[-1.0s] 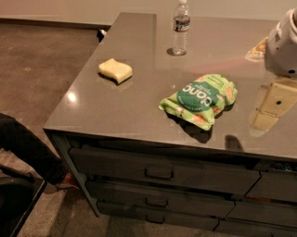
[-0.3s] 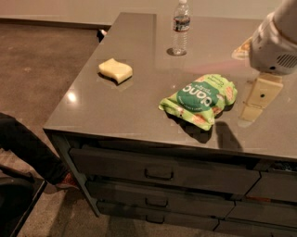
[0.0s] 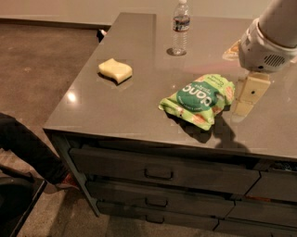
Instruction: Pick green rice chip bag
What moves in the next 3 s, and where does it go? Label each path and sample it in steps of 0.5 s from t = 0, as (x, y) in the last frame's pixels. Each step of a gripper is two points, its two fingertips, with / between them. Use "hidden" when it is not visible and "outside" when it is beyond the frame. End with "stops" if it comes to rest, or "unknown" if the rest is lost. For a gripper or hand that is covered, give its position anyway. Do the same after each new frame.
green rice chip bag: (200, 100) (200, 100) (200, 100) (200, 100) (201, 91) (201, 78) (202, 65)
robot gripper: (224, 57)/(236, 120) (211, 60)/(229, 115) (200, 63)/(220, 111) (197, 76)/(213, 108) (199, 72)/(211, 98) (202, 62)/(210, 84) (205, 51)/(210, 70)

